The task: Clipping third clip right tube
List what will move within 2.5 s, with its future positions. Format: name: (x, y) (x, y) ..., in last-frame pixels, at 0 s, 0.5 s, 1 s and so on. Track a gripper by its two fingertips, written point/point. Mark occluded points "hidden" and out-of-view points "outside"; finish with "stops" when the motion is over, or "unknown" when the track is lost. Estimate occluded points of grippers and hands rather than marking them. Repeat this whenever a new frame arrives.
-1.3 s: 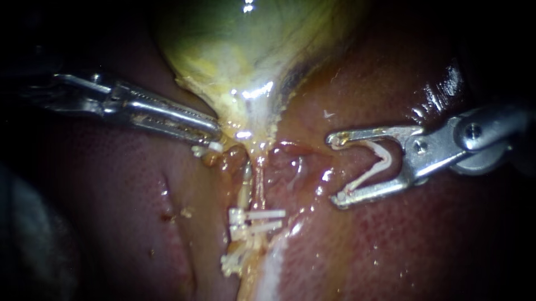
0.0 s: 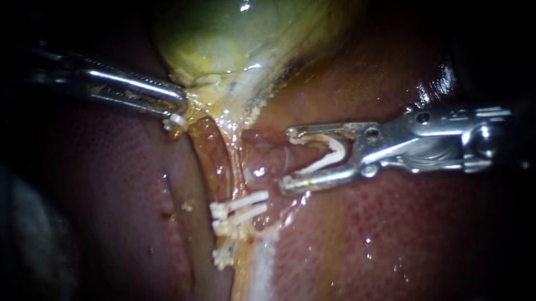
white surgical clip: (318, 157) (263, 156) (242, 151) (227, 144) (226, 137) (229, 132)
right gripper: (287, 134)/(280, 186) (240, 136)/(224, 181) (212, 134)/(198, 171) (194, 133)/(183, 159) (192, 131)/(185, 145) (192, 127)/(188, 137)

